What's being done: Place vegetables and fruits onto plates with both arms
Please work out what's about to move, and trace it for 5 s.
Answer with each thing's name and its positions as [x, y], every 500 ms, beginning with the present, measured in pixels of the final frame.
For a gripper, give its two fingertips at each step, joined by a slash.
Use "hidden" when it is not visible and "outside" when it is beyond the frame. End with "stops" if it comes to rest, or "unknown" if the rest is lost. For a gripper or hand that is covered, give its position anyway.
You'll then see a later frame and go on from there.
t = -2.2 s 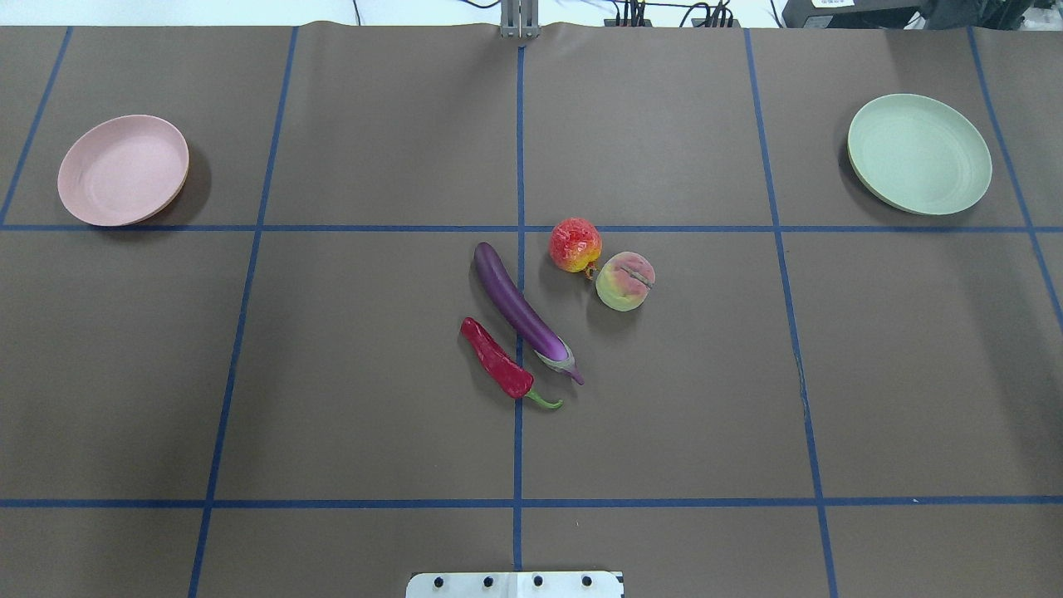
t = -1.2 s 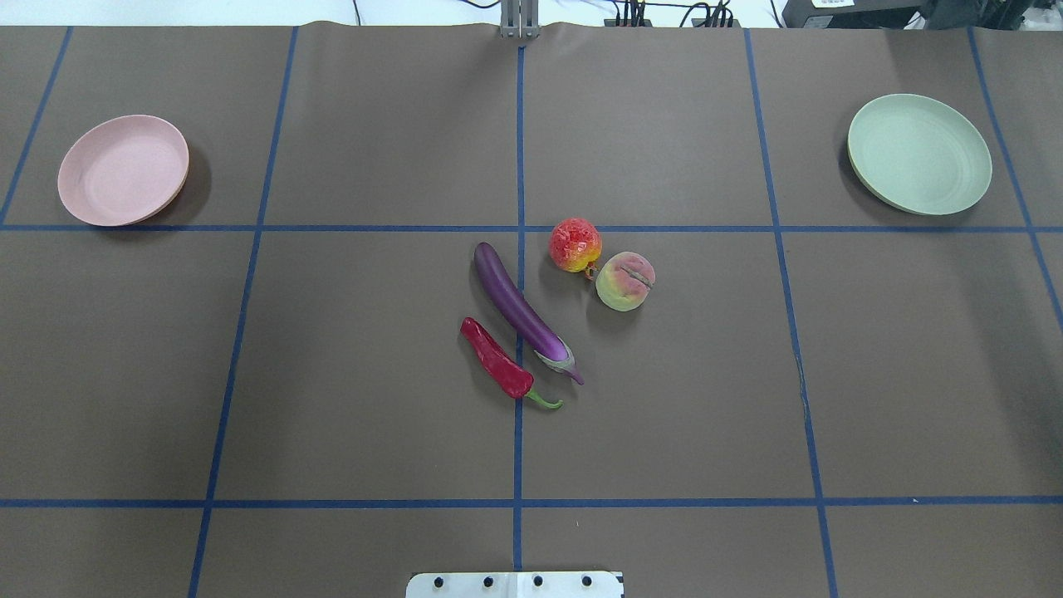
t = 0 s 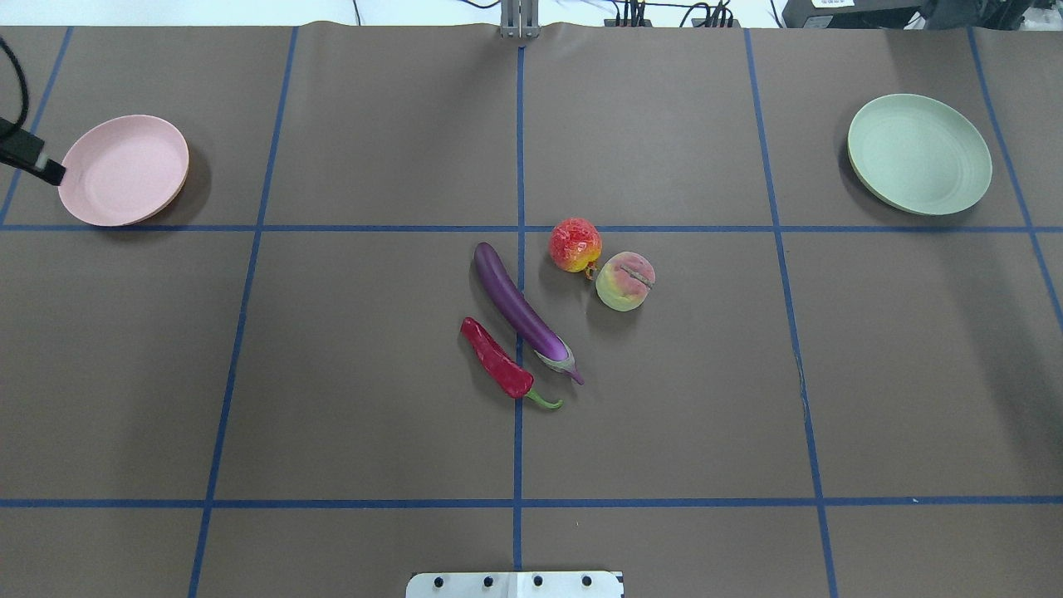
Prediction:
red chili pepper: [503, 364] [503, 364] [503, 364] [503, 364] [503, 364] [502, 369] [500, 378] [471, 328] [441, 276] [375, 229] [281, 178]
robot's left gripper: outside/[58, 180] [185, 228]/[254, 213] [352, 312]/[420, 287] [444, 358]/[506, 331] [460, 373]/[517, 349] [470, 372]/[508, 356] [486, 371]/[508, 361] [474, 331]/[492, 322] [426, 274]/[445, 266] [363, 212]/[383, 205] [271, 175]/[292, 170]
robot's right gripper: outside outside outside outside outside outside [1044, 146]/outside [893, 118]/[953, 128] [744, 137]/[810, 148] [659, 187]/[723, 190] [600, 224]/[664, 218]

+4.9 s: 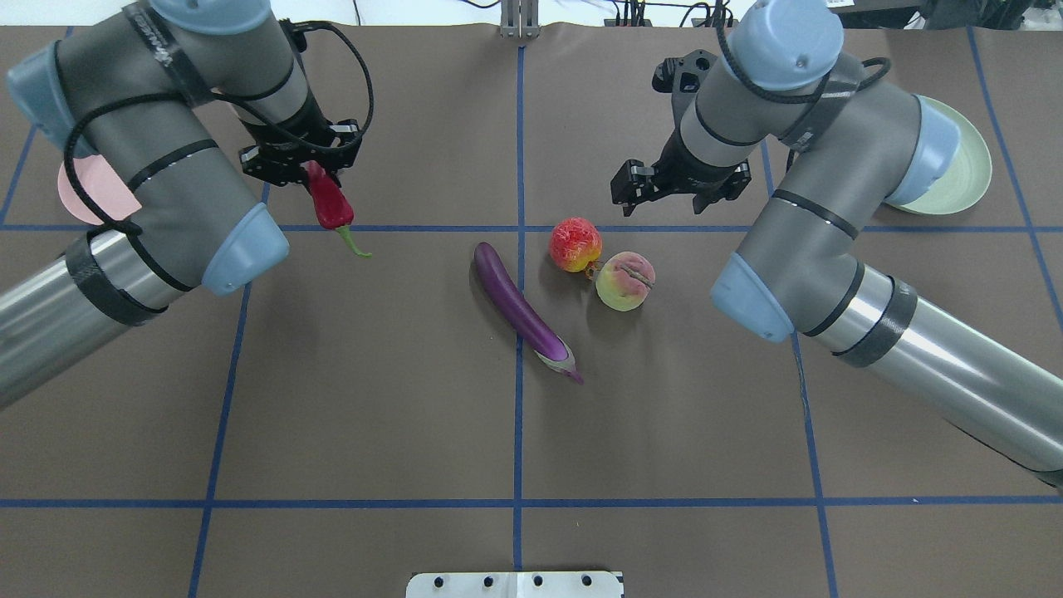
red chili pepper: [326, 194] [244, 162] [213, 149] [208, 146] [203, 143] [201, 141] [200, 139] [174, 138] [135, 137] [95, 136] [97, 145]
green-pink peach: [625, 281] [625, 281] [625, 281] [625, 281] [625, 281] [622, 281] [620, 282] [652, 245] [704, 185] [756, 126] [816, 109]
robot's left gripper: [295, 184]/[316, 179] [227, 153]/[248, 149] [204, 144]/[226, 140] [198, 141]/[220, 137] [197, 141]/[219, 137] [196, 139]/[218, 136] [194, 135]/[216, 131] [171, 118]/[194, 115] [109, 109]/[132, 109] [92, 127]/[112, 129] [91, 138]/[114, 141]
robot's right gripper: [614, 217]/[678, 213] [585, 234]/[647, 226] [589, 254]/[651, 246] [593, 261]/[654, 251] [598, 265]/[657, 255] [597, 272]/[655, 261] [595, 271]/[644, 263] [600, 232]/[652, 227] [646, 166]/[702, 164] [724, 116]/[780, 108] [794, 94]/[848, 78]

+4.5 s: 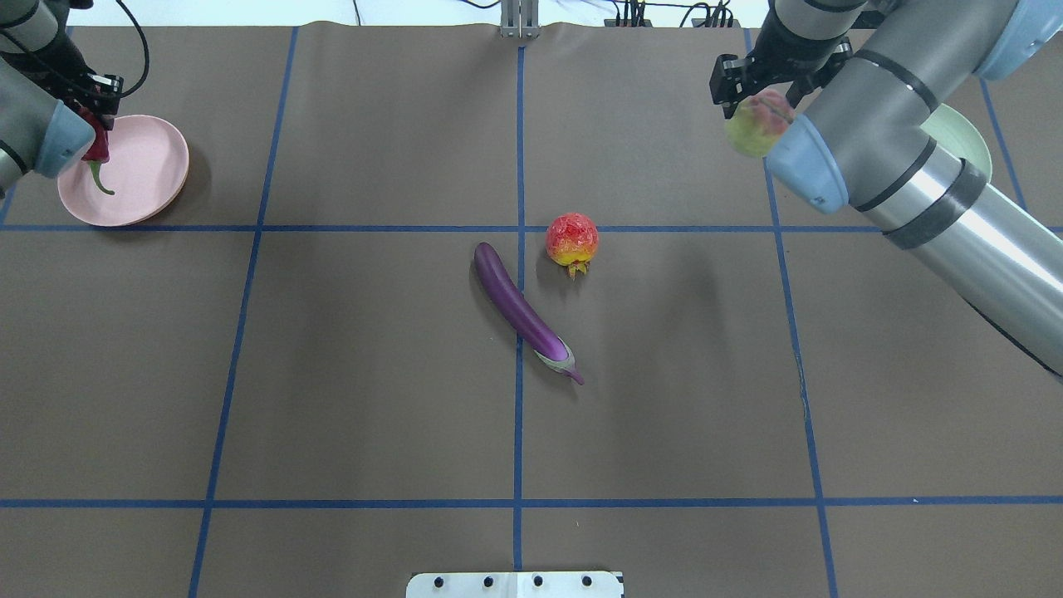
red chili pepper: [93, 136] [97, 145] [101, 154] [109, 159] stops
purple eggplant: [523, 312] [523, 312] [523, 312] [523, 312] [523, 312] [523, 312] [523, 312] [523, 312] [523, 312] [523, 314] [492, 283]
green-pink peach: [759, 123] [819, 108] [880, 93] [911, 109] [910, 129] [894, 144] stops
robot's left gripper: [92, 128]/[112, 130] [90, 138]/[115, 141] [79, 117]/[142, 126] [108, 71]/[175, 79] [183, 72]/[249, 69] [327, 121]/[390, 103] [432, 195]/[494, 172] [469, 265]/[527, 242] [476, 308]/[530, 285] [492, 314]/[529, 297] [492, 294]/[514, 284]
robot's right gripper: [727, 114]/[783, 105] [797, 94]/[852, 78] [852, 96]/[903, 74] [883, 110]/[932, 88] [880, 133]/[926, 112] [864, 144]/[920, 121] [867, 121]/[923, 103] [852, 99]/[911, 87] [825, 79]/[886, 76] [812, 72]/[874, 73] [768, 84]/[830, 90]

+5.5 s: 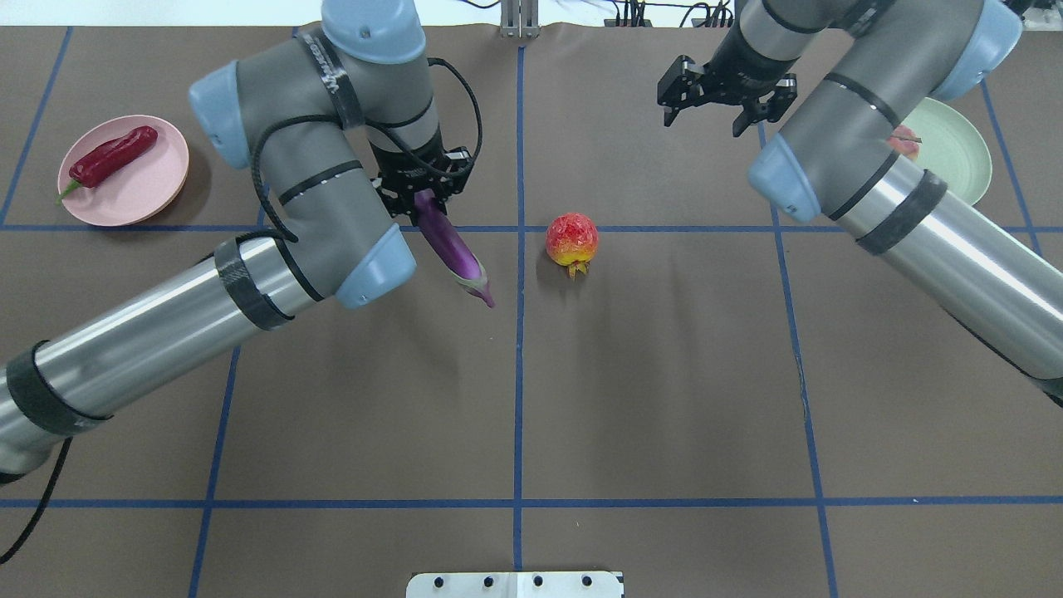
purple eggplant: [438, 228] [321, 157] [247, 121] [220, 108] [199, 102] [178, 100] [157, 112] [132, 138] [132, 159] stops
red pomegranate: [571, 241] [571, 241] [571, 241] [571, 241] [571, 241] [571, 240] [571, 229] [575, 196] [612, 146] [715, 81] [846, 45]
robot's left gripper: [418, 224]/[443, 215] [309, 155]/[334, 149] [230, 112]/[257, 108] [199, 97]/[226, 94] [179, 87]/[206, 85] [164, 82]/[192, 80] [146, 96]/[172, 97] [118, 127]/[143, 132] [129, 156]/[157, 163] [114, 133]/[173, 149] [118, 79]/[185, 92]
robot's right gripper: [670, 121]/[732, 130] [594, 153]/[655, 160] [555, 189]/[615, 194] [544, 218]/[603, 222] [546, 233]/[603, 235] [548, 244]/[601, 246] [544, 231]/[593, 232] [555, 181]/[606, 186] [593, 134]/[645, 139] [677, 84]/[731, 80] [820, 49]/[873, 29]

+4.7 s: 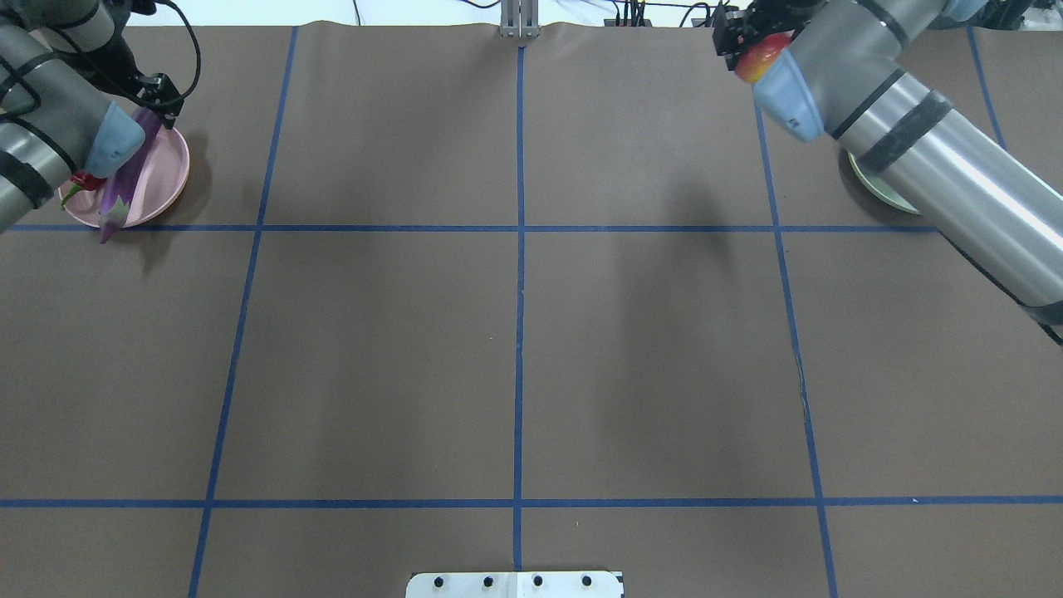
red pomegranate: [762, 56] [899, 38] [959, 68] [967, 114] [947, 138] [944, 145] stops
robot's left gripper: [111, 115]/[172, 130] [131, 61]/[200, 74] [168, 53]/[238, 61] [181, 58]/[251, 66] [182, 56]/[252, 63] [169, 48]/[240, 57] [62, 60]/[132, 76] outside outside outside outside
robot's right gripper: [731, 66]/[786, 55] [877, 45]/[930, 22] [951, 88]/[998, 67] [940, 131]/[984, 113] [925, 147]/[971, 131] [938, 117]/[991, 105] [994, 97]/[1059, 90] outside outside outside outside

